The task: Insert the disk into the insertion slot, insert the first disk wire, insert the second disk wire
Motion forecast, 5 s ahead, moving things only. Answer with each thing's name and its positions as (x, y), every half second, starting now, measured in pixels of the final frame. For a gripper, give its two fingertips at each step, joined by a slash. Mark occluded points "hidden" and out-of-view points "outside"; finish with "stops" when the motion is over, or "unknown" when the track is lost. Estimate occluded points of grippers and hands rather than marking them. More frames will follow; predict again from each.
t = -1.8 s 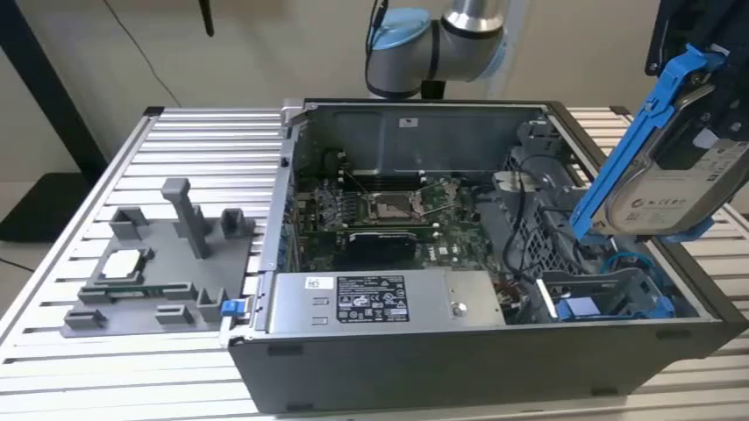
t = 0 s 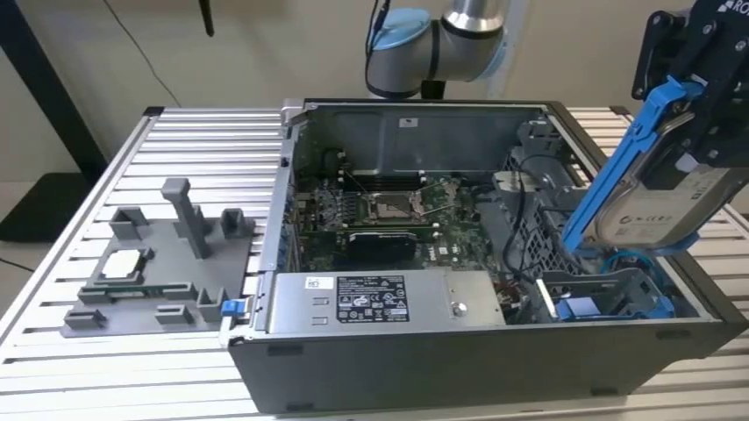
hard disk in blue caddy: (664, 174) (659, 184) (653, 194) (646, 202) (643, 207) (639, 214) (636, 221) (634, 225) (632, 228) (631, 230) (628, 233)
gripper: (648, 174)/(648, 174) (642, 183)/(642, 183) (637, 193)/(637, 193) (631, 202)/(631, 202) (627, 208)/(627, 208) (624, 215)/(624, 215) (621, 223)/(621, 223) (619, 227)/(619, 227) (618, 230)/(618, 230) stops

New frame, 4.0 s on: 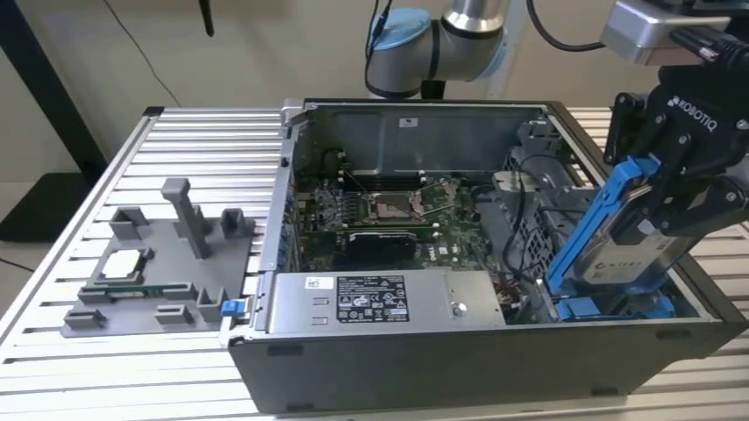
hard disk in blue caddy: (632, 228) (631, 230) (628, 233) (626, 238) (623, 243) (620, 247) (618, 251) (617, 252) (609, 264) (600, 279) (591, 294)
gripper: (618, 230)/(618, 230) (617, 233)/(617, 233) (616, 236)/(616, 236) (613, 238)/(613, 238) (609, 241)/(609, 241) (603, 246)/(603, 246) (600, 252)/(600, 252) (599, 252)/(599, 252) (599, 252)/(599, 252) (599, 252)/(599, 252) (583, 209)/(632, 281)

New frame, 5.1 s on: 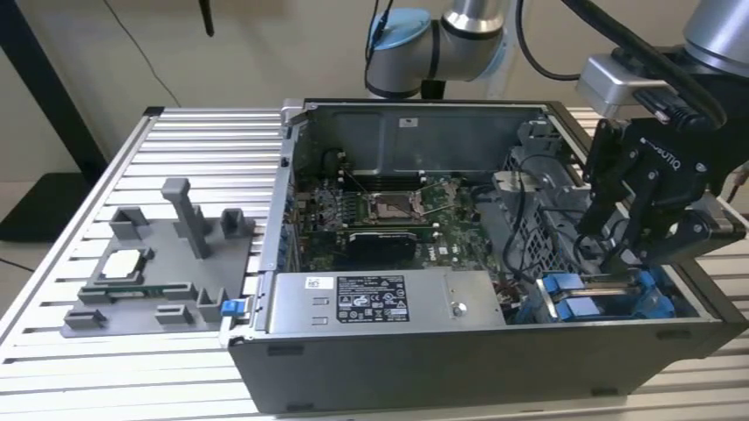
gripper: (583, 209)/(632, 281) (583, 208)/(632, 281) (584, 204)/(634, 276) (586, 198)/(635, 269) (584, 191)/(631, 259) (582, 187)/(629, 254) (581, 184)/(626, 250) stops

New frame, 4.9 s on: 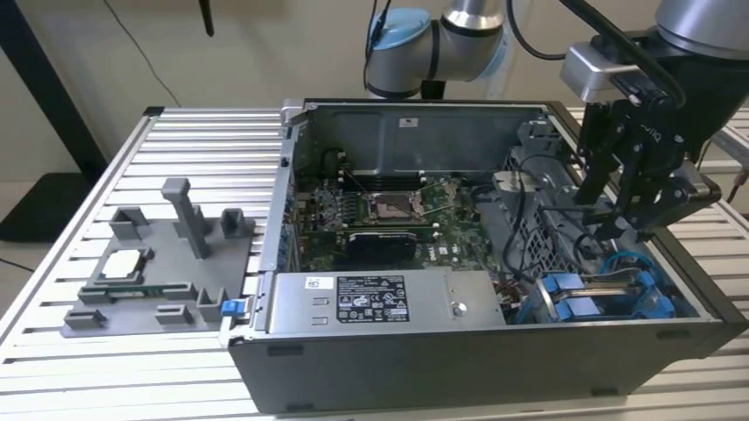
gripper: (579, 181)/(626, 245) (578, 181)/(627, 245) (579, 181)/(628, 244) (596, 219)/(596, 219) (597, 219)/(597, 219) (597, 219)/(597, 219) (598, 219)/(598, 219) (598, 219)/(598, 219) (599, 221)/(599, 221) (601, 226)/(601, 226) (604, 234)/(604, 234)

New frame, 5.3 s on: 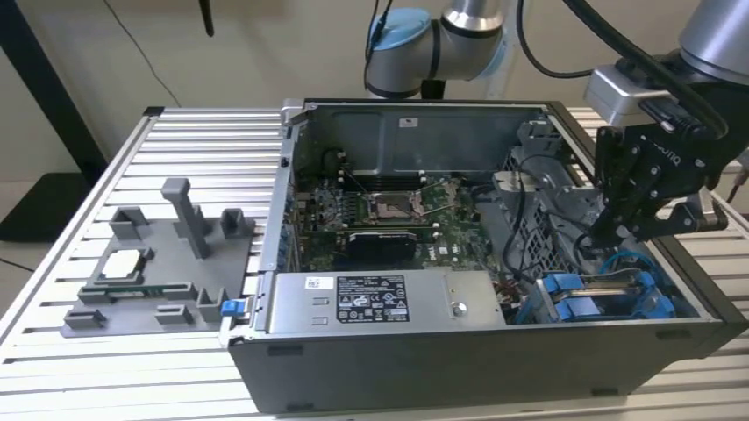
black disk wire: (572, 222) (573, 223) (573, 223) (573, 223) (573, 223) (575, 225) (577, 227) (581, 226) (586, 224) (591, 222) (595, 222)
gripper: (604, 239)/(604, 239) (605, 243)/(605, 243) (605, 243)/(605, 243) (605, 243)/(605, 243) (605, 243)/(605, 243) (606, 245)/(606, 245) (607, 251)/(607, 251) (611, 257)/(611, 257) (618, 260)/(618, 260) (623, 261)/(623, 261) (627, 266)/(627, 266)

